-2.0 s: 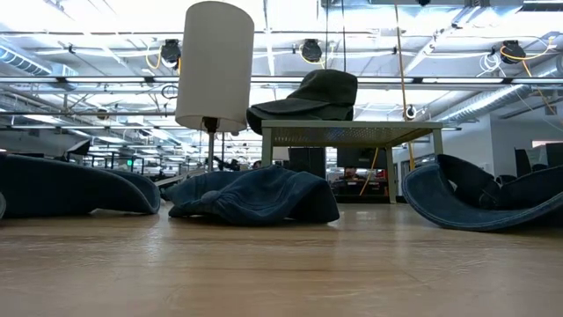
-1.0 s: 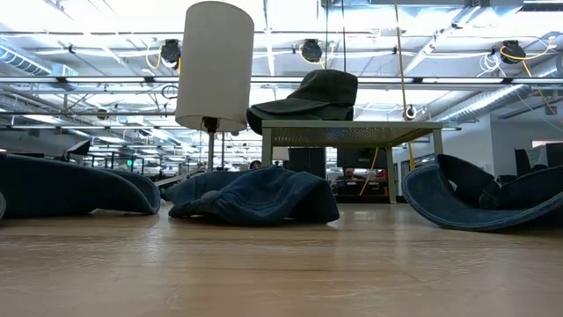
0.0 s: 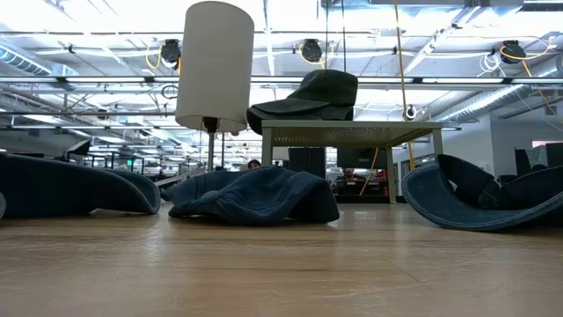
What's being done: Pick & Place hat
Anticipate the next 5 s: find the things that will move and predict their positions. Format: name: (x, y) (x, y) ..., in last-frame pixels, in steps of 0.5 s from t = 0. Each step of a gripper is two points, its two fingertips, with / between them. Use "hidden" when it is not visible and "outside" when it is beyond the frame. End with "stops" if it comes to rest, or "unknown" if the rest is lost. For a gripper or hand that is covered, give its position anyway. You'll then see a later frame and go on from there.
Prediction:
olive green cap: (2, 205) (2, 205) (1, 204) (0, 202) hidden hidden (130, 12) (198, 10) (204, 2) (211, 7) hidden

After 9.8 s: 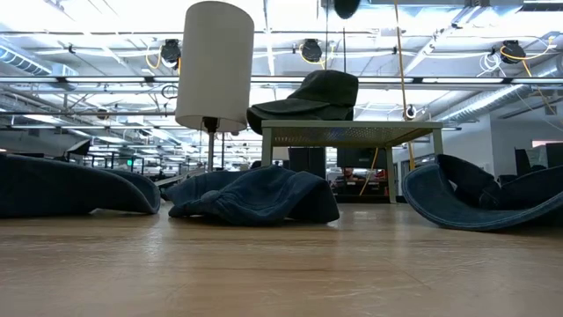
olive green cap: (347, 6) (321, 15) (296, 24) (288, 51) (287, 75) (292, 82) (294, 85) (296, 89) stops
robot's left gripper: outside outside outside outside outside outside outside outside outside (137, 31)/(141, 5) (118, 80)/(115, 77)
robot's right gripper: outside outside outside outside (304, 20)/(304, 22) (314, 54)/(314, 56) (318, 79)/(318, 83) (336, 62)/(343, 72) (364, 14)/(371, 30) outside/(372, 1) outside

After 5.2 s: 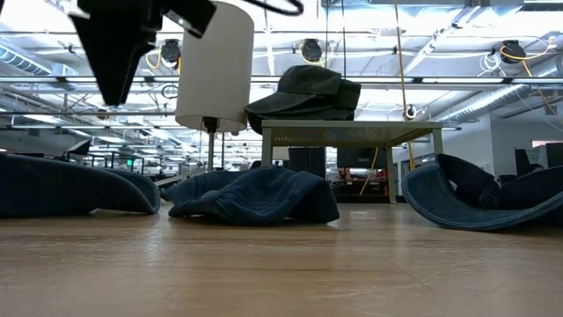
dark blue cap: (67, 186) (67, 179) (67, 173) (66, 146) (62, 37) hidden hidden hidden hidden hidden hidden
robot's left gripper: (114, 99)/(109, 104) (63, 147)/(45, 168) (41, 164)/(30, 175) (41, 119)/(41, 119) outside outside outside outside outside outside outside

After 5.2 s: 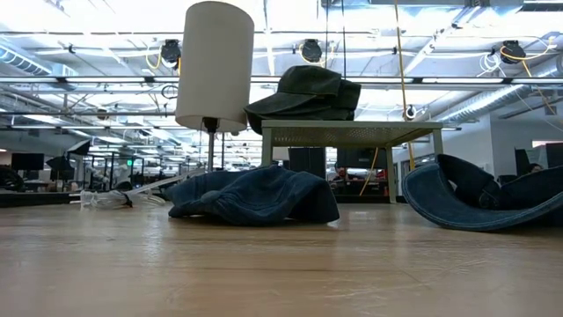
dark blue cap: hidden hidden hidden hidden hidden hidden hidden hidden hidden (352, 46) (360, 65)
robot's left gripper: outside outside outside outside outside outside outside outside outside (356, 9)/(356, 7) (358, 37)/(359, 35)

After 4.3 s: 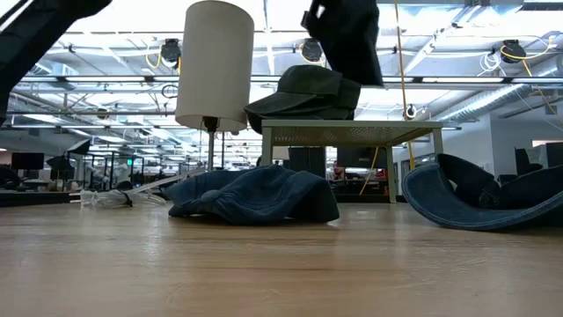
dark blue cap: (349, 39) (357, 58) (365, 77) (366, 86) (366, 87) (365, 89) stops
robot's left gripper: outside (357, 29)/(358, 27) (366, 31)/(367, 29) (349, 59)/(350, 58) (343, 59)/(355, 45) (321, 31)/(338, 8) outside outside outside outside outside
robot's right gripper: outside outside outside outside outside (394, 4)/(395, 8) (367, 65)/(368, 66) (359, 76)/(360, 80) (373, 47)/(376, 57) (426, 1)/(424, 26) outside

